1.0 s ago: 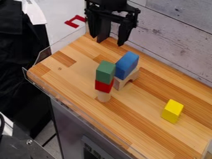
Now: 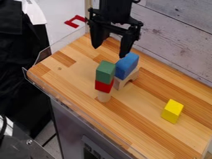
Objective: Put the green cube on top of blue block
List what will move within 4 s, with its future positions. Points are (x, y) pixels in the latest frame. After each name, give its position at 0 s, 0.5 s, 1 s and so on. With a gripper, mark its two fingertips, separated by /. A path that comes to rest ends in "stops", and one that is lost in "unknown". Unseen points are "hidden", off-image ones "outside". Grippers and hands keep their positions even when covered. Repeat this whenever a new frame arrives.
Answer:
green cube: (106, 72) (106, 72) (106, 72) (105, 70) (116, 60) (126, 51) (127, 53) (126, 57) (126, 57)
black robot gripper: (96, 48)/(122, 58) (91, 59)/(118, 68) (90, 65)/(116, 75) (96, 65)/(113, 70) (107, 55)/(123, 61) (118, 45)/(133, 51) (117, 49)/(134, 55) (113, 48)/(134, 55) (110, 20)/(136, 28)

